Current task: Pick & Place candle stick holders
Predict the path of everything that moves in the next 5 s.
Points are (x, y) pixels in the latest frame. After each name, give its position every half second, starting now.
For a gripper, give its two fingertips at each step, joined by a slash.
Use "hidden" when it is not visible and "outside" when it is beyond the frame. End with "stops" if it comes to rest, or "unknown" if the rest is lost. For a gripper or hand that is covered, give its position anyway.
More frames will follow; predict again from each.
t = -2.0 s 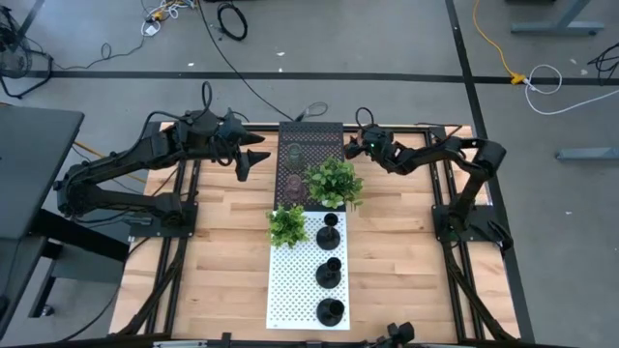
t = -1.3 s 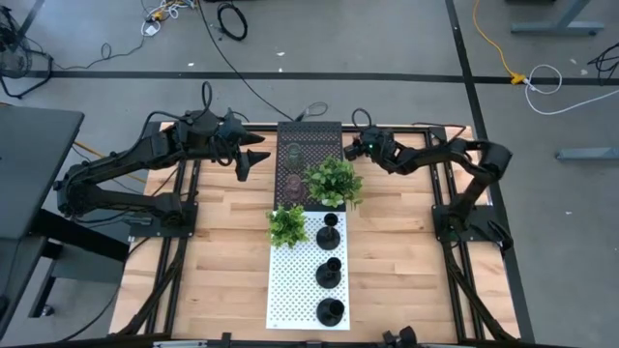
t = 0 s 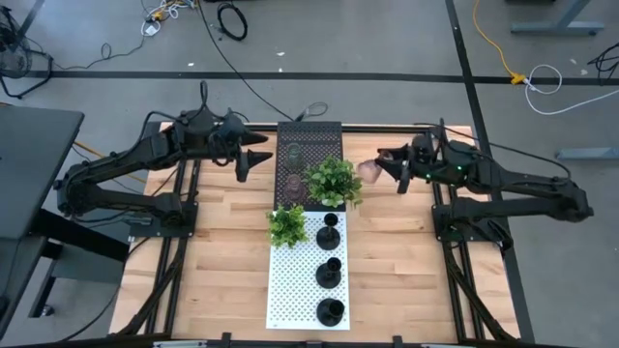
pink glass candle holder: (372, 168) (358, 184) (334, 189) (309, 191) (305, 194) (301, 194) (301, 193) (301, 192) (291, 166) (286, 133) (289, 121)
robot's left gripper: (270, 140)/(274, 154) (275, 148)/(277, 163) (279, 161)/(277, 178) (283, 180)/(278, 198) (302, 182)/(298, 201) (310, 185)/(307, 203) (311, 189)/(308, 201) (310, 194)/(309, 202) (298, 159)/(298, 167) (286, 116)/(289, 122) (292, 105)/(296, 110)
robot's right gripper: (374, 158)/(377, 152) (360, 175)/(361, 166) (329, 183)/(331, 172) (304, 188)/(306, 175) (298, 192)/(300, 180) (294, 191)/(296, 179) (292, 193)/(294, 181) (292, 194)/(295, 176) (324, 189)/(326, 175) (361, 190)/(363, 180) (389, 196)/(391, 188)

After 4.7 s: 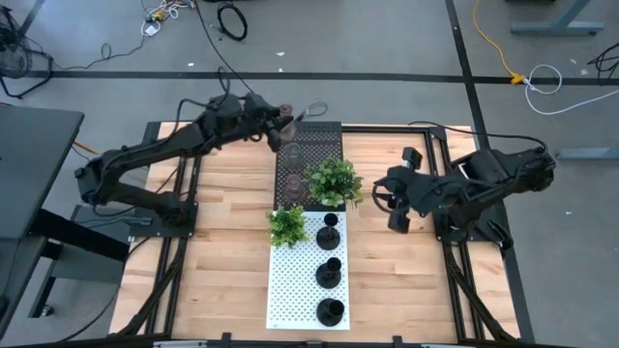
pink glass candle holder: (286, 123) (291, 120) (295, 120) (297, 123) (298, 126) (298, 127) stops
robot's left gripper: (289, 110)/(293, 116) (294, 104)/(297, 109) (298, 108)/(301, 112) (303, 114)/(306, 119) (301, 118)/(303, 122) stops
robot's right gripper: (372, 194)/(374, 184) (393, 197)/(396, 188) (401, 192)/(405, 184) (399, 192)/(403, 185) stops

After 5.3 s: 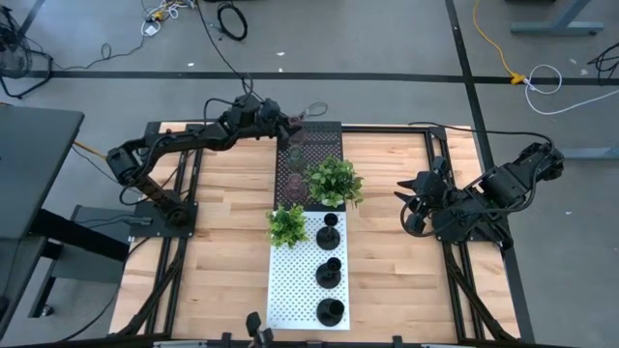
robot's left gripper: (298, 121)/(302, 127) (297, 121)/(303, 129) (296, 116)/(302, 125) (282, 107)/(287, 118) (264, 150)/(265, 164) (255, 196)/(253, 211) (253, 206)/(251, 222) (251, 192)/(253, 207) (250, 190)/(252, 206) (238, 181)/(239, 196) (233, 171)/(235, 186)
robot's right gripper: (394, 192)/(398, 184) (393, 192)/(397, 185) (393, 194)/(397, 186) (393, 192)/(397, 184) (391, 178)/(396, 171) (381, 194)/(384, 186) (382, 195)/(384, 188) (381, 194)/(383, 187) (384, 192)/(386, 185) (405, 179)/(405, 173) (417, 170)/(417, 164)

